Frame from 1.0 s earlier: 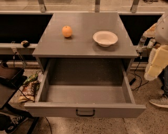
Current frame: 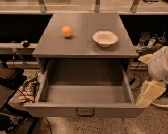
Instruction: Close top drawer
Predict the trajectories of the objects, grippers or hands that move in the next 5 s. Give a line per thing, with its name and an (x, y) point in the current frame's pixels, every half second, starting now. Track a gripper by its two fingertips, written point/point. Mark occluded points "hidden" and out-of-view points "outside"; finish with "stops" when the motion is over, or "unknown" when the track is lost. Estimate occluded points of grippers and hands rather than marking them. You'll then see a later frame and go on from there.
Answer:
gray top drawer: (85, 88) (85, 88) (85, 88) (85, 88) (85, 88) (85, 88) (85, 86) (86, 84) (86, 82) (85, 79) (85, 76)
robot gripper: (138, 59)/(139, 106) (136, 91)/(138, 120) (134, 123)/(138, 133) (125, 122)/(128, 130) (117, 122)/(118, 126) (110, 120)/(111, 122) (108, 115)/(108, 117) (105, 112)/(105, 114) (104, 108)/(104, 110) (104, 105)/(104, 106) (104, 97)/(104, 99)

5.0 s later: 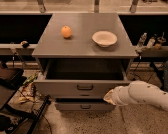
gray top drawer: (85, 76) (86, 75) (85, 73) (85, 72) (85, 71) (85, 71) (85, 71) stops
robot gripper: (104, 97)/(104, 99) (105, 89)/(105, 91) (106, 85)/(106, 87) (107, 83)/(107, 84) (107, 81)/(107, 82) (108, 79)/(107, 85) (109, 78)/(106, 88) (109, 77)/(106, 91) (111, 75)/(106, 95) (109, 76)/(106, 88) (118, 78)/(117, 84)

